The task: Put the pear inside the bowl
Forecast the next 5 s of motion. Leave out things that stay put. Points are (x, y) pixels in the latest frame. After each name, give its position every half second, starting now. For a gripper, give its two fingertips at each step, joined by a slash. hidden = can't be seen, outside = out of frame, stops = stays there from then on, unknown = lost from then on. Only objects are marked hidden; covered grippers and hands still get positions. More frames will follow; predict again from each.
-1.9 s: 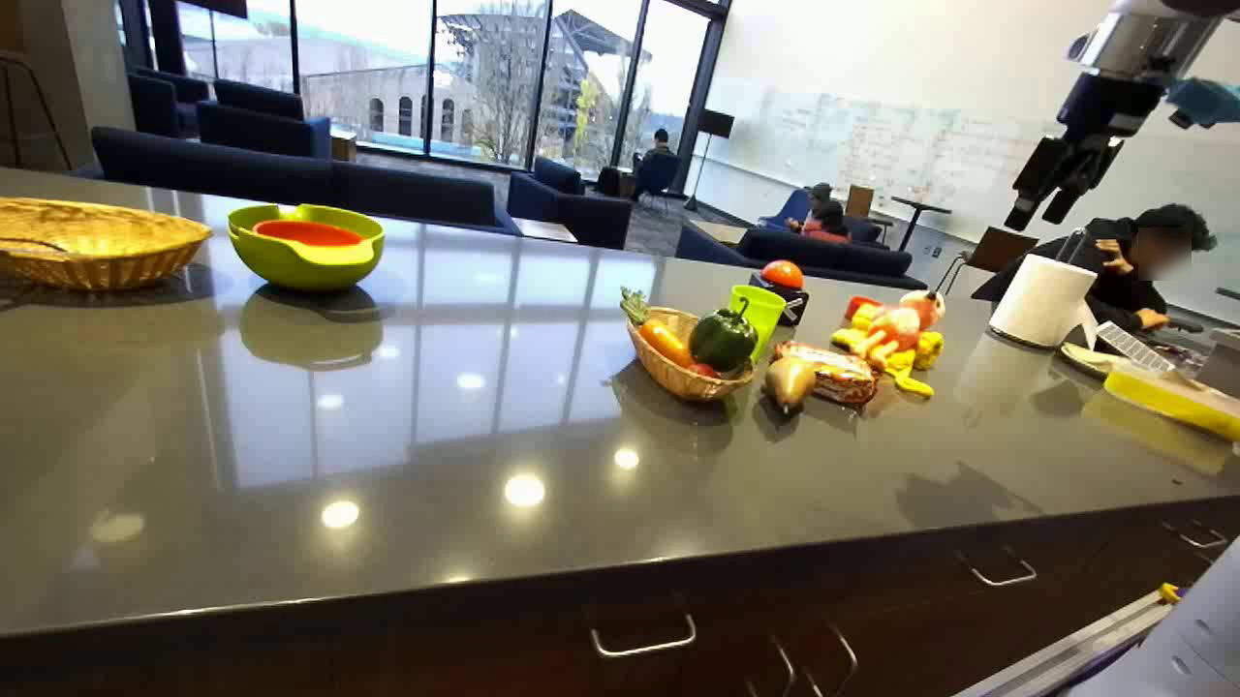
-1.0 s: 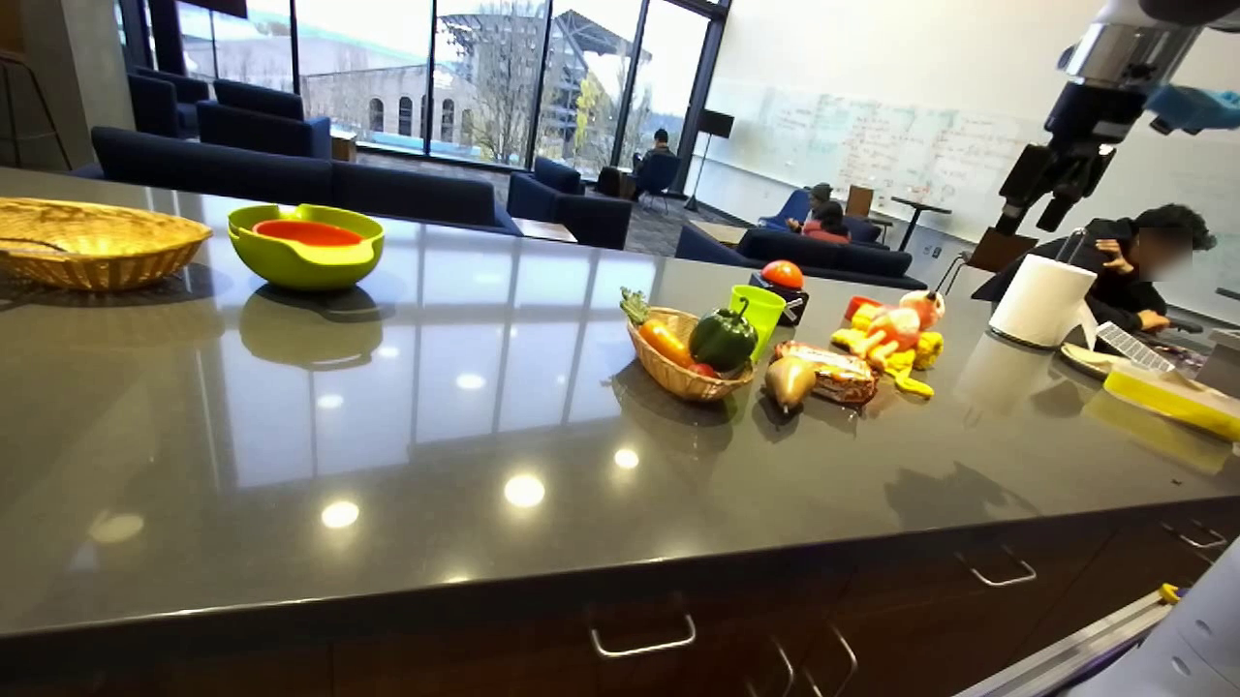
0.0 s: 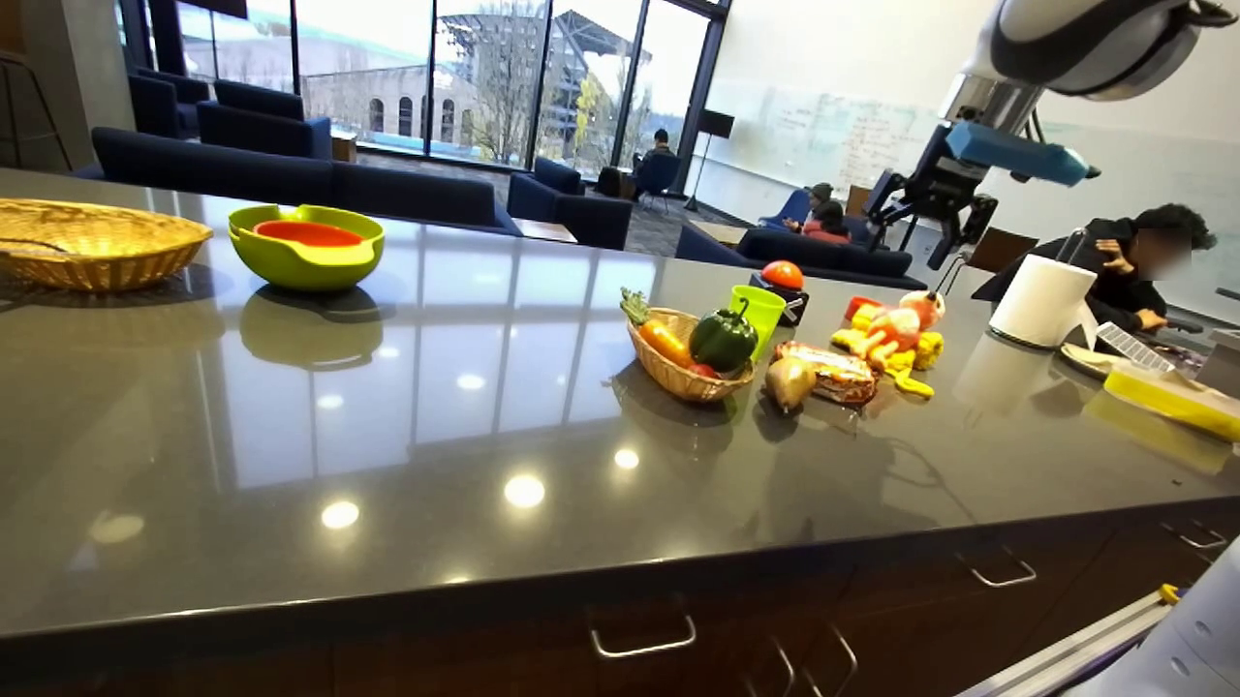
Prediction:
brown pear: (789, 383) (789, 383) (789, 383) (789, 383) (789, 383) (789, 383) (790, 384) (792, 380) (798, 361) (810, 333) (818, 300)
gripper: (928, 269)/(870, 254) (889, 301)/(830, 282) (860, 325)/(799, 307) (842, 358)/(779, 342) (834, 367)/(774, 351) (826, 380)/(767, 364) (816, 394)/(769, 382) (814, 392)/(767, 380) (817, 373)/(771, 362) (828, 336)/(782, 330) (832, 300)/(792, 301)

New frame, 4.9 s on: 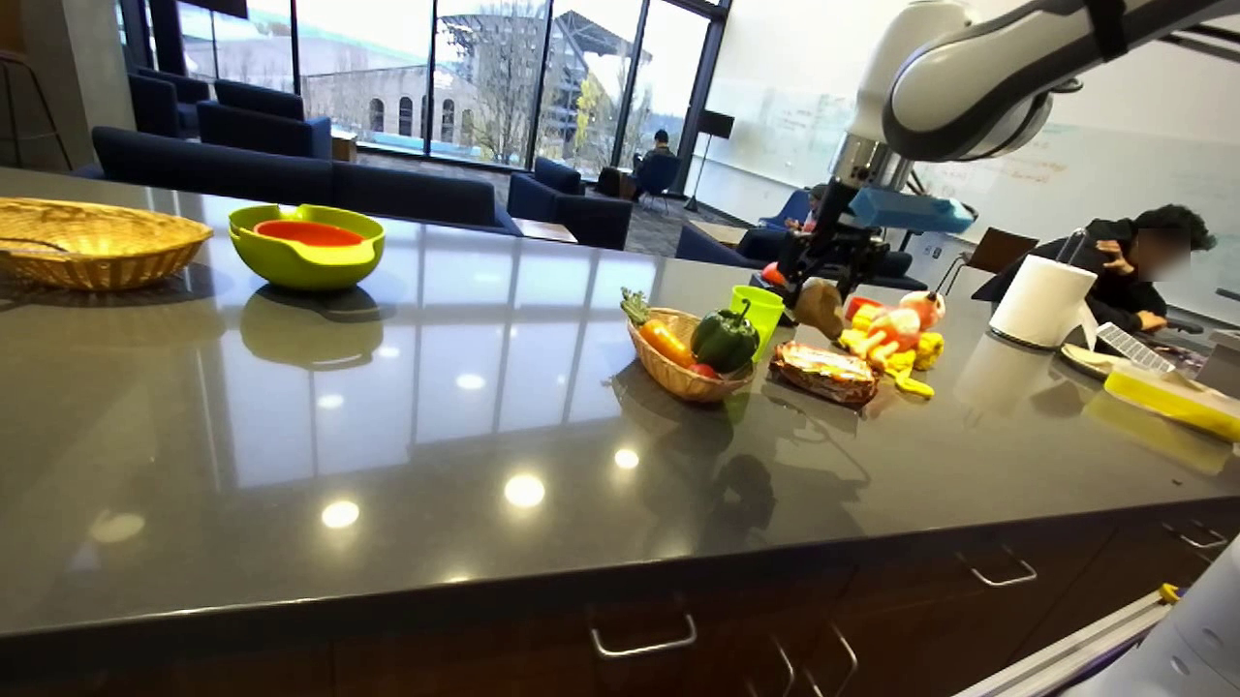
brown pear: (820, 306) (814, 285) (808, 264) (784, 261) (751, 265) (727, 256) (704, 257) (694, 265) (687, 275) (682, 289) (680, 300)
gripper: (831, 308)/(790, 307) (827, 284)/(795, 289) (816, 256)/(790, 265) (781, 256)/(760, 267) (746, 262)/(727, 274) (725, 251)/(703, 261) (711, 256)/(681, 262) (707, 266)/(668, 267) (706, 277)/(663, 275) (703, 292)/(659, 289) (701, 301)/(657, 298)

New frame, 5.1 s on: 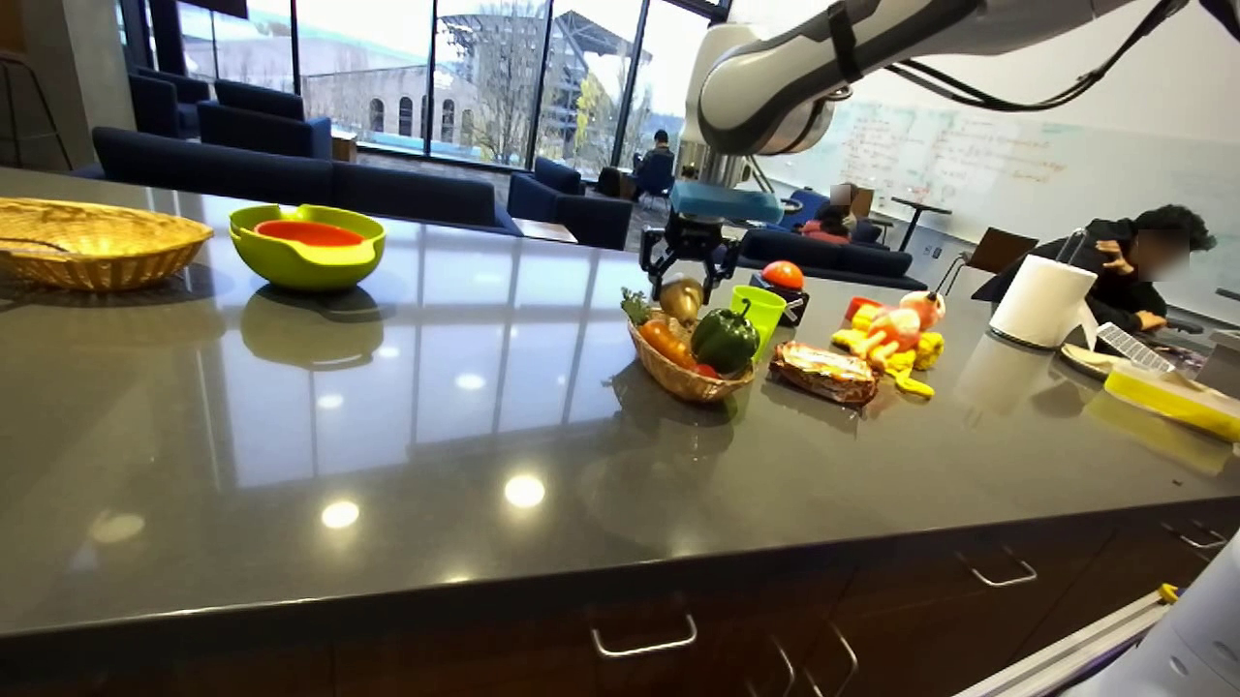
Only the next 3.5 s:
brown pear: (680, 302) (682, 309) (682, 331) stops
gripper: (702, 303)/(658, 299) (704, 310)/(660, 307) (709, 310)/(655, 306) (709, 300)/(655, 296) (725, 269)/(674, 269) (759, 236)/(715, 241) (807, 216)/(767, 223) (871, 236)/(829, 241)

